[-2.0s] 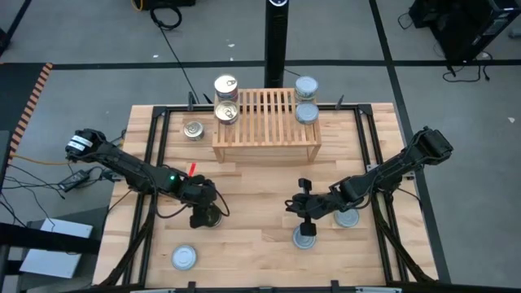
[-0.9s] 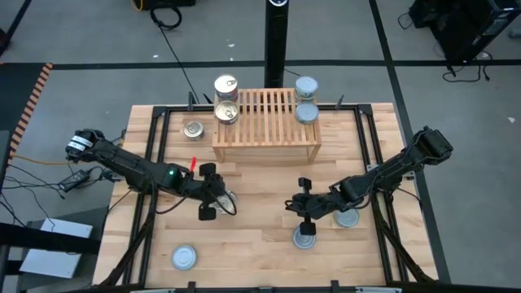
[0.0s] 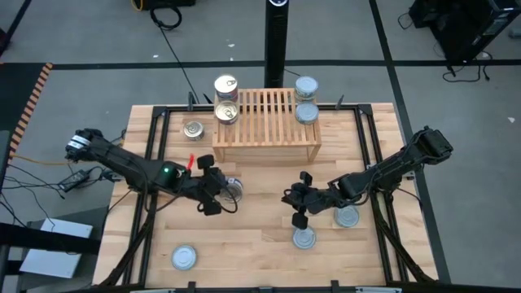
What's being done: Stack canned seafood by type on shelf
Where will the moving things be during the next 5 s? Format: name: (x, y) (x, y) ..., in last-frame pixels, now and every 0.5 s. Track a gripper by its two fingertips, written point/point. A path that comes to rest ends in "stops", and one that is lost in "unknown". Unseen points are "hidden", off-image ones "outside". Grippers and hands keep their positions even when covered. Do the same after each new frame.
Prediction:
silver pull-tab can with purple label: (231, 190) (230, 167) (222, 120) (223, 107) (224, 103) (223, 101) (222, 102) stops
robot's left gripper: (228, 183)/(228, 183) (227, 159)/(227, 159) (217, 109)/(217, 109) (222, 98)/(222, 98) (226, 97)/(226, 97) (226, 97)/(228, 101) (224, 90)/(228, 99) (212, 92)/(217, 105) (211, 90)/(216, 102) (200, 88)/(205, 99) (196, 97)/(197, 98)

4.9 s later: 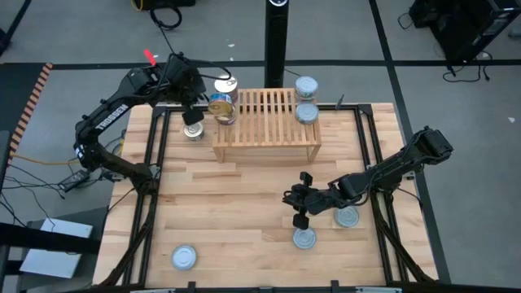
robot's left gripper: (197, 95)/(198, 96) (193, 94)/(197, 103) (197, 94)/(203, 110) (204, 96)/(208, 112) (209, 97)/(212, 113) (213, 95)/(216, 109) (217, 98)/(219, 110) (216, 102)/(217, 105) (214, 99)/(214, 100) stops

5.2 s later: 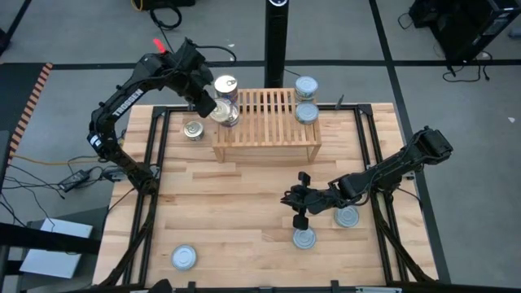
robot's left gripper: (210, 102)/(210, 102) (216, 105)/(216, 105) (213, 100)/(216, 103) (218, 91)/(219, 91) (236, 134)/(236, 134) (238, 136)/(238, 136) (234, 128)/(234, 129) (231, 123)/(231, 123) (245, 159)/(245, 159) (242, 190)/(242, 191) (239, 195)/(239, 195)
robot's right gripper: (281, 202)/(281, 200) (281, 202)/(281, 200) (281, 202)/(281, 200) (281, 200)/(281, 198) (279, 197)/(279, 196) (280, 196)/(280, 196) (279, 196)/(280, 196) (279, 196)/(280, 196) (279, 196)/(279, 196) (278, 202)/(279, 202) (292, 224)/(292, 222)

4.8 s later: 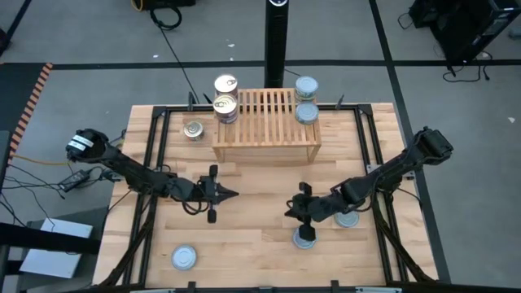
light blue can: (304, 238) (304, 237) (300, 236) (296, 228) (290, 222) (288, 222) (288, 221) (282, 216) (278, 212) (278, 212) (276, 207)
robot's left gripper: (239, 194)/(239, 194) (239, 194)/(239, 195) (239, 194)/(239, 195) (239, 195)/(239, 196) (238, 196)/(238, 196) (238, 194)/(238, 194) (256, 191)/(256, 191) (269, 190)/(269, 190) (272, 192)/(272, 192) (269, 188)/(269, 189) (267, 190)/(267, 191)
robot's right gripper: (285, 216)/(285, 215) (301, 223)/(302, 219) (301, 227)/(301, 224) (296, 217)/(296, 216) (286, 208)/(286, 208) (291, 217)/(291, 216) (296, 227)/(296, 227) (291, 227)/(291, 227) (286, 225)/(286, 225) (283, 225)/(283, 225) (282, 218)/(282, 217)

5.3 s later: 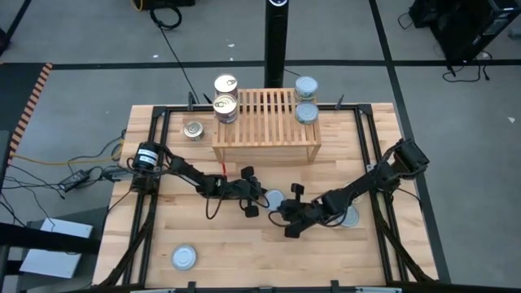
robot's right gripper: (278, 209)/(278, 209) (281, 223)/(281, 222) (279, 214)/(279, 214) (277, 209)/(277, 209) (275, 207)/(275, 207) (280, 212)/(280, 211) (277, 205)/(277, 205) (273, 203)/(273, 203) stops

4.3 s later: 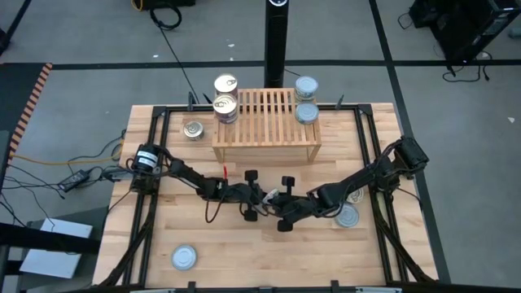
light blue can: (273, 199) (277, 194) (281, 190) (281, 191) (279, 195) (278, 200) (276, 200) hidden hidden hidden hidden
robot's left gripper: (270, 196)/(270, 196) (267, 192)/(267, 192) (264, 188)/(264, 188) (260, 189)/(260, 189) (259, 192)/(259, 192) stops
robot's right gripper: (269, 200)/(269, 200) (270, 202)/(270, 201) (269, 202)/(269, 201) (268, 206)/(269, 204) (265, 211)/(265, 206) (264, 216)/(263, 205) (271, 218)/(268, 197) (280, 211)/(271, 193) (281, 210)/(269, 197) (280, 209)/(271, 200) (276, 212)/(271, 206)

